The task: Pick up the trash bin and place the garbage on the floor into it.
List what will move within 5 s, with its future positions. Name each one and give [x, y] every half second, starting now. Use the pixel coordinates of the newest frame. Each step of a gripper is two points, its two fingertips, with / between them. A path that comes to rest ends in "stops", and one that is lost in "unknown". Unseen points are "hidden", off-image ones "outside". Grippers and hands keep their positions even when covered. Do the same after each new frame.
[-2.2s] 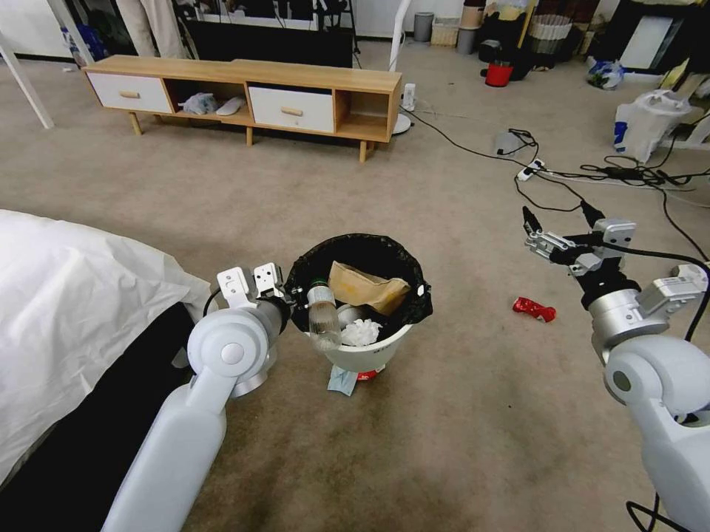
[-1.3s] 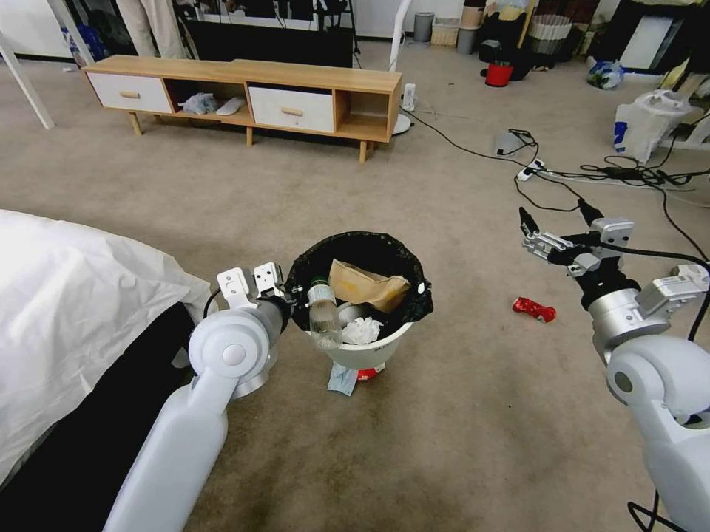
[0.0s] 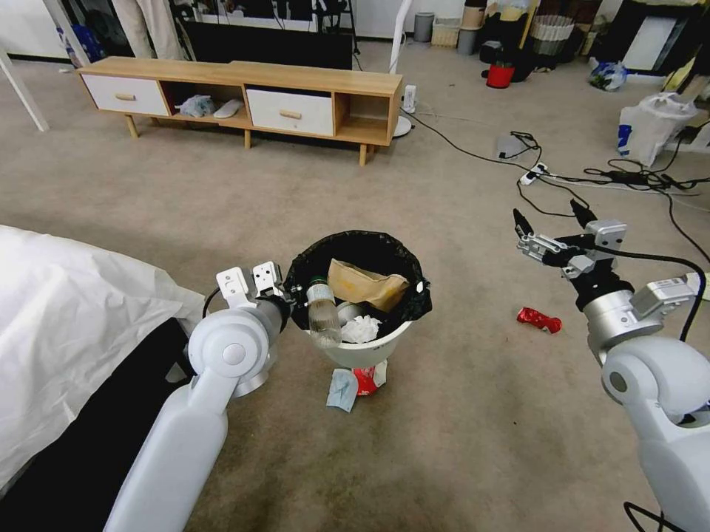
red paper bag: [369, 370] [372, 417] [373, 436] stops
light blue face mask: [343, 390] [342, 442] [342, 461] stops
robot's right gripper: [574, 204]/[517, 212] [573, 204]/[517, 212] [573, 203]/[516, 211] [575, 208]/[518, 216] [575, 256]/[523, 253] [544, 306]/[496, 302] [504, 333]/[459, 331] [456, 360]/[415, 364] [440, 383]/[401, 390] [438, 397]/[400, 405] [422, 397]/[385, 404]

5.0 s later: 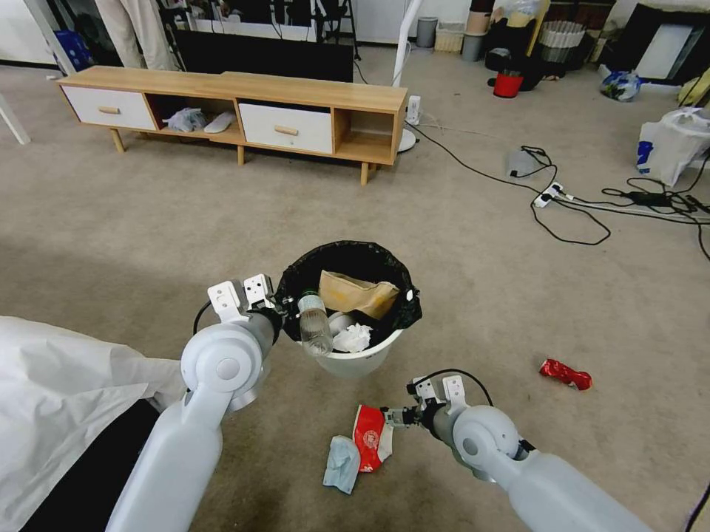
red paper bag: [373, 438] [373, 438] [373, 438] [373, 438] [376, 438] [386, 439] [403, 430] [430, 403] [451, 375] [481, 313] [491, 252]
robot's right gripper: [422, 397]/[385, 404] [422, 410]/[385, 417] [412, 417]/[376, 425] [404, 422]/[372, 428] [398, 427]/[380, 432] [397, 431]/[397, 431] [404, 419]/[404, 419] [439, 390]/[439, 390] [454, 367]/[454, 367] [491, 311]/[491, 311] [506, 243]/[506, 243]

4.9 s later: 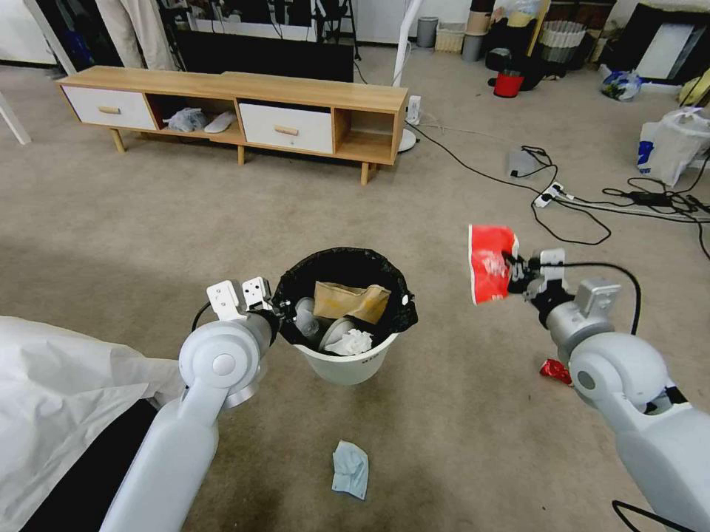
white trash bin with black liner: [346, 314] [352, 317] [366, 322] [379, 327] [389, 332] [391, 334] [388, 329] [385, 325] [382, 322] [375, 319] [370, 317]
red paper bag: [493, 262] [486, 216] [444, 218] [409, 242] [383, 256] [376, 255] [378, 258] [378, 272] [377, 286] [372, 290] [366, 289]
robot's left gripper: [289, 305]/[290, 304] [294, 307]/[295, 306] [309, 311]/[310, 310] [322, 311]/[323, 311] [333, 319]/[334, 319] [335, 318]/[337, 318] [331, 312]/[332, 312] [330, 309]/[331, 309] [329, 310]/[330, 310] [318, 307]/[319, 307] [315, 307]/[316, 306]
robot's right gripper: [506, 258]/[506, 258] [502, 206]/[502, 206] [464, 204]/[464, 204] [430, 226]/[430, 227] [394, 247]/[393, 247] [390, 243]/[390, 243] [397, 234]/[390, 242] [409, 227]/[384, 258] [419, 218]/[385, 259] [499, 156]/[454, 191] [549, 173]/[501, 193]

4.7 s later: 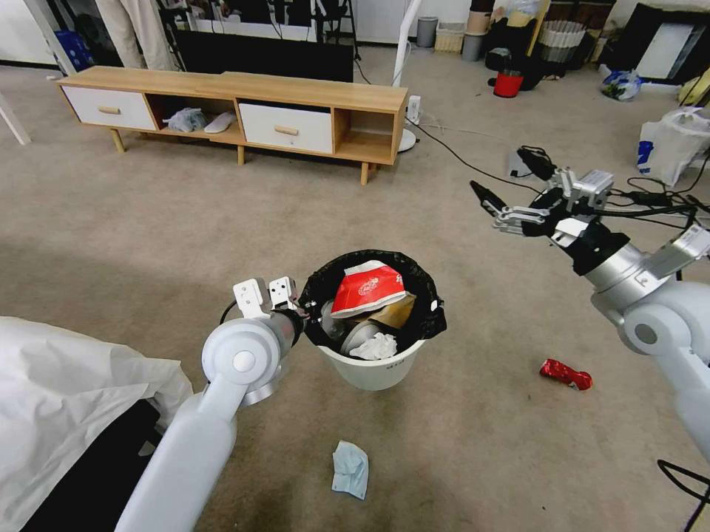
white trash bin with black liner: [372, 318] [368, 317] [364, 316] stops
red paper bag: [368, 289] [364, 289] [359, 288] stops
robot's left gripper: [316, 306]/[317, 306] [313, 307]/[314, 307] [307, 305]/[308, 305] stops
robot's right gripper: [526, 155]/[480, 185] [553, 183]/[505, 201] [555, 244]/[507, 252] [513, 311]/[471, 320] [486, 337]/[447, 348] [471, 352]/[433, 365] [457, 370]/[420, 384] [435, 382]/[400, 399] [420, 390]/[386, 409] [412, 400]/[378, 421] [402, 414]/[369, 437]

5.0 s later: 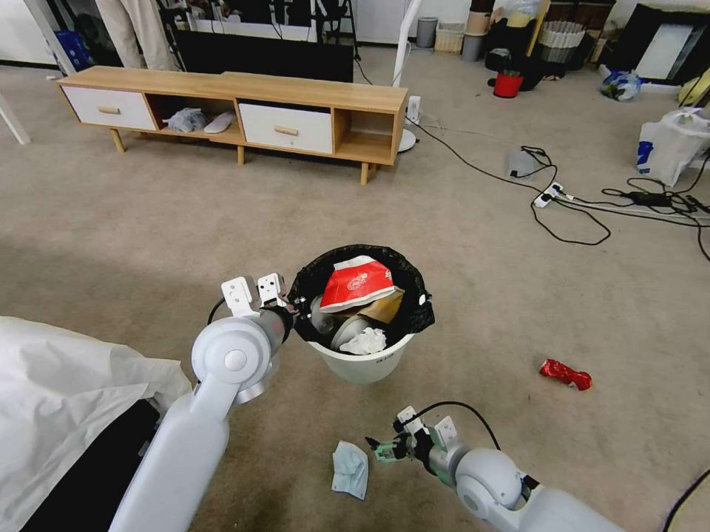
light blue face mask: [351, 469] [351, 469] [351, 469] [351, 469] [351, 469] [352, 467] [354, 463] [364, 448] [381, 430] [426, 411] [472, 375]
robot's right gripper: [402, 414]/[369, 437] [397, 425]/[365, 447] [394, 431]/[363, 453] [393, 435]/[362, 458] [387, 437]/[357, 461] [380, 444]/[355, 464] [370, 450]/[360, 458] [370, 442]/[369, 442] [387, 419]/[387, 419] [438, 405]/[438, 405] [482, 368]/[481, 369]

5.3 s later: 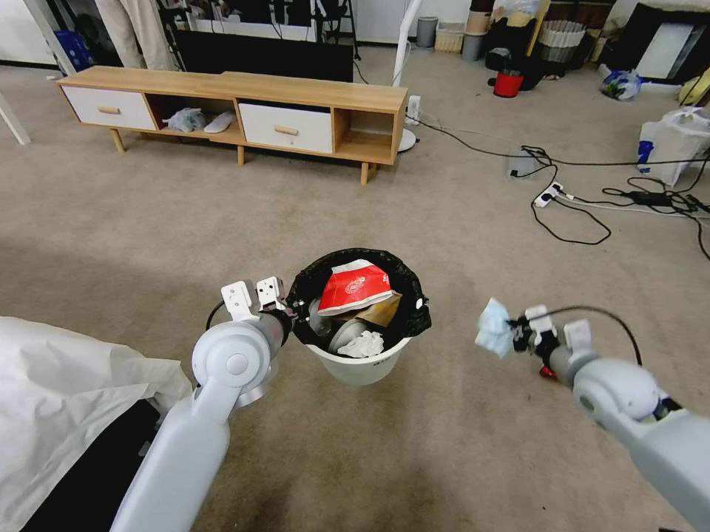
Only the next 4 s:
white trash bin with black liner: [358, 315] [356, 317] [367, 320] [377, 323] [387, 325] [392, 323] stops
red paper bag: [355, 288] [352, 290] [363, 293] [375, 295] [385, 297] [388, 295] stops
light blue face mask: [495, 328] [508, 269] [476, 260] [445, 250] [419, 246] [418, 263] [417, 280] [408, 295] [407, 294]
robot's left gripper: [303, 304]/[304, 304] [301, 306]/[302, 305] [306, 309]/[307, 309] [315, 313]/[316, 313] [335, 309]/[336, 309] [344, 307]/[345, 307] stops
robot's right gripper: [508, 325]/[507, 325] [526, 262]/[526, 262] [515, 224]/[515, 224] [452, 217]/[452, 217] [441, 233]/[441, 233] [434, 258]/[434, 258] [435, 268]/[435, 268] [425, 281]/[425, 281] [424, 281]/[424, 281]

